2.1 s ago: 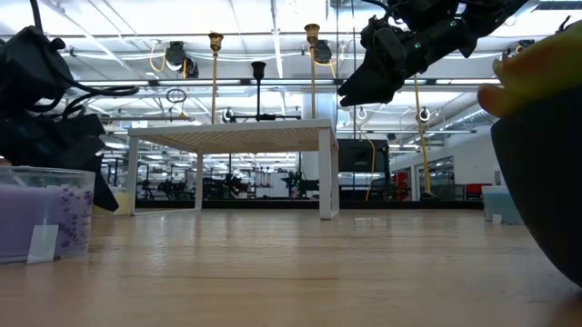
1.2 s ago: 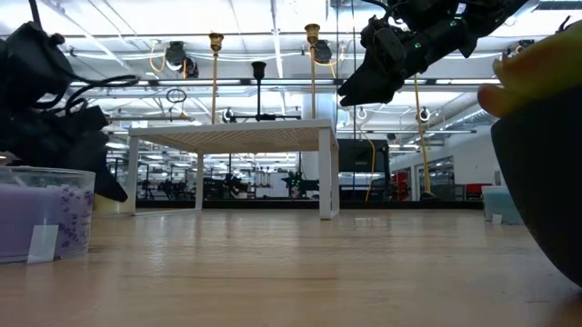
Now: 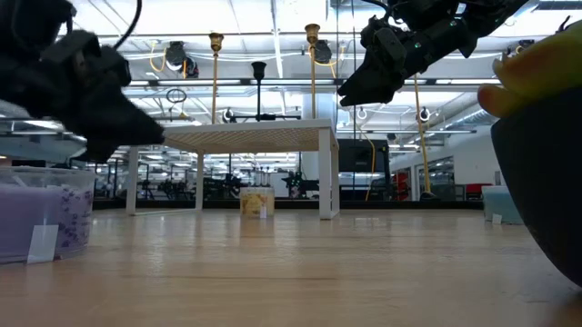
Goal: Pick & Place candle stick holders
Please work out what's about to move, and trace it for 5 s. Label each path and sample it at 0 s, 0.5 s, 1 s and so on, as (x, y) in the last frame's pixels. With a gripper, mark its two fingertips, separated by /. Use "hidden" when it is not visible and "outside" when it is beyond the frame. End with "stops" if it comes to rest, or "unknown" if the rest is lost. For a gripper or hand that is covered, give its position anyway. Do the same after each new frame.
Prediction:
yellow candle in clear cup: (257, 202) (257, 202) (257, 202) (257, 202) (256, 201) (252, 200) (248, 149) (214, 108) (200, 117) (199, 125) (198, 126)
gold candlestick holder: (215, 84) hidden hidden hidden hidden hidden (225, 91) stops
robot's left gripper: (163, 138)/(162, 130) (228, 136)/(228, 130) (269, 174)/(273, 177) (263, 181)/(266, 185) (261, 190)/(264, 193) (261, 192)/(261, 193) (260, 143)/(260, 143) (214, 71)/(214, 71) (208, 111)/(208, 111) (208, 122)/(209, 122) (209, 115)/(210, 114)
robot's right gripper: (341, 91)/(344, 103) (341, 91)/(344, 103) (342, 93)/(344, 104) (346, 102)/(347, 113) (345, 103)/(347, 113) (345, 103)/(347, 113) (345, 103)/(347, 113) (343, 100)/(345, 110) stops

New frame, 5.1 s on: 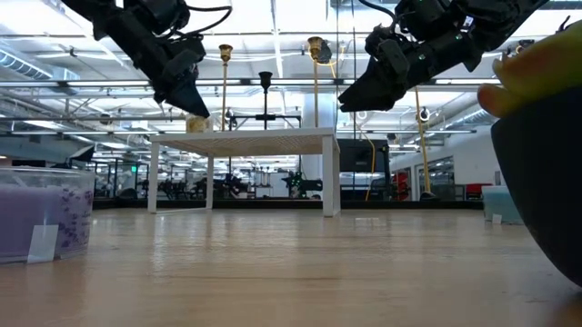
purple candle in clear cup: (35, 215) (35, 215) (35, 215) (35, 215) (68, 195) (109, 170) (186, 123) (262, 96) (250, 119) (248, 122) (245, 124)
robot's left gripper: (207, 117)/(208, 116) (201, 107)/(205, 105) (194, 16)/(185, 1) (141, 55)/(117, 34) (90, 179)/(63, 168) (85, 187)/(84, 186) (207, 110)/(207, 110) (268, 85)/(268, 85) (249, 111)/(249, 111) (245, 120)/(245, 120) (241, 99)/(243, 99)
robot's right gripper: (342, 98)/(344, 108) (342, 98)/(344, 108) (342, 98)/(344, 108) (342, 98)/(344, 108) (341, 97)/(344, 108) (341, 97)/(344, 108) (341, 97)/(344, 108) (348, 109)/(350, 118) (352, 97)/(350, 110) (352, 97)/(350, 110) (365, 63)/(356, 83)

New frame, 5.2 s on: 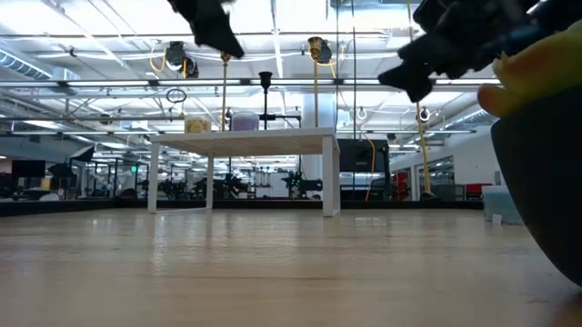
blue candle in clear cup: (508, 205) (508, 205) (508, 205) (508, 205) (505, 198) (502, 191) (425, 141) (321, 84) (310, 116) stops
robot's left gripper: (241, 60)/(243, 58) (246, 46)/(246, 45) (250, 50)/(250, 49) (250, 49)/(250, 48) (250, 50)/(250, 49) (250, 50)/(250, 49) (250, 47)/(250, 46) (251, 44)/(251, 43) (251, 45)/(250, 43) (251, 45)/(250, 43) (197, 15)/(197, 13)
robot's right gripper: (391, 44)/(376, 70) (535, 133)/(507, 147) (503, 137)/(488, 147) (520, 170)/(511, 174) (507, 172)/(500, 174) (527, 173)/(526, 174) (461, 72)/(461, 72) (326, 69)/(326, 69) (317, 108)/(316, 108) (310, 103)/(308, 103) (333, 28)/(331, 32)

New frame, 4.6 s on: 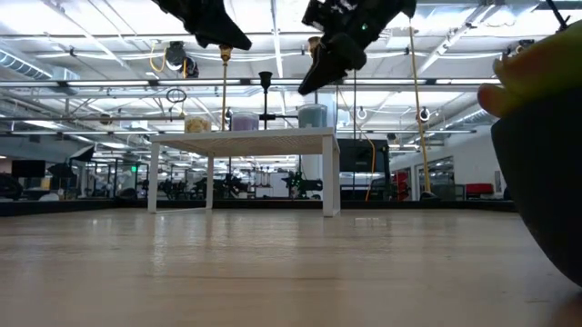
robot's left gripper: (250, 46)/(250, 44) (180, 2)/outside (144, 21)/(143, 18) (144, 48)/(143, 46) (150, 73)/(148, 71) (149, 95)/(147, 93) stops
robot's right gripper: (305, 96)/(304, 96) (351, 9)/(347, 14) (422, 5)/(416, 12) (461, 24)/(452, 32) (472, 51)/(463, 57) (469, 74)/(460, 80) stops

